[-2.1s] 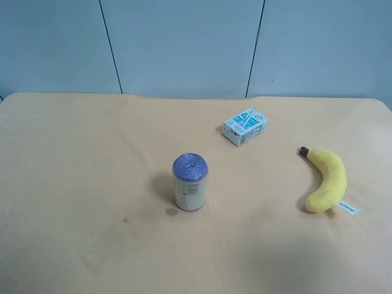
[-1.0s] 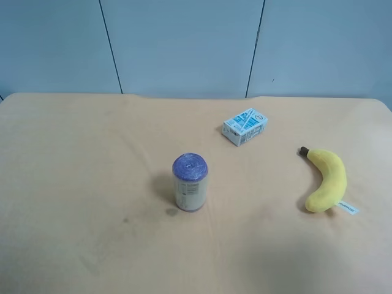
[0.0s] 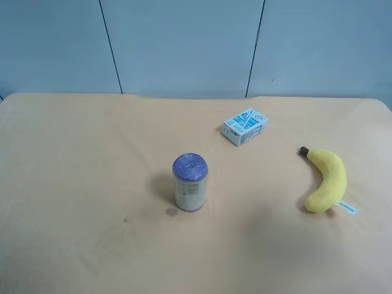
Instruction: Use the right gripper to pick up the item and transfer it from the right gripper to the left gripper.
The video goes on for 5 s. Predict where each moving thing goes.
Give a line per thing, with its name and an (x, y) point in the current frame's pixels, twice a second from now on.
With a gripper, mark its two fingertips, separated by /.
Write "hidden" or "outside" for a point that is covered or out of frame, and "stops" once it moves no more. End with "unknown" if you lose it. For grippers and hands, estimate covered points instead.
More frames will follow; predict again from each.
yellow plush banana: (330, 179) (330, 179) (330, 179) (330, 179) (330, 179) (331, 177) (339, 167) (345, 147) (295, 120) (224, 121) (153, 122)
right gripper: outside (366, 178)/(391, 186) (326, 184)/(390, 191) (304, 189)/(359, 197) (300, 203)/(343, 208) (311, 204)/(336, 206) (328, 198)/(351, 195) (346, 186)/(369, 180) (311, 161)/(331, 152) (252, 163)/(270, 152) (192, 164)/(208, 153)

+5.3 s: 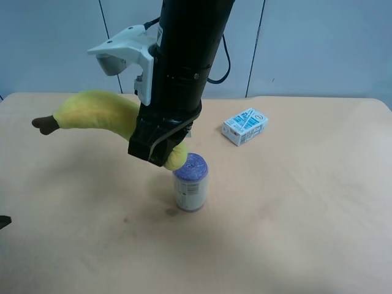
yellow plush banana: (113, 123) (106, 139) (107, 141) (110, 148) (115, 153) (120, 157) (125, 162) stops
left gripper: (11, 220)/(0, 150) (64, 172)/(41, 100) (99, 182)/(80, 114) (86, 157)/(81, 137) (86, 156)/(81, 140) stops
right gripper: (158, 165)/(173, 153) (149, 180)/(165, 167) (151, 184)/(165, 170) (155, 186)/(169, 172) (162, 173)/(191, 156) (169, 159)/(212, 139) (176, 145)/(234, 123) outside outside outside outside

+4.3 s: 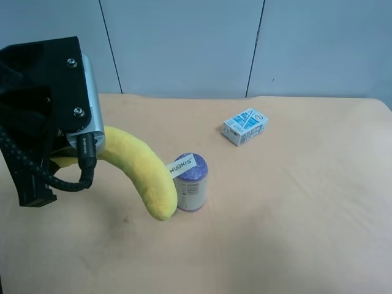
yellow plush banana: (125, 162) (125, 162) (125, 162) (130, 158) (125, 142) (97, 110) (93, 111) (114, 138) (115, 151) (113, 154) (113, 154)
left gripper: (87, 157)/(83, 142) (87, 157)/(83, 142) (87, 156)/(83, 142) (91, 152)/(87, 138) (90, 138)/(85, 125) (73, 115)/(67, 105) (83, 122)/(75, 113) (101, 142)/(99, 127) (83, 141)/(82, 120) outside outside

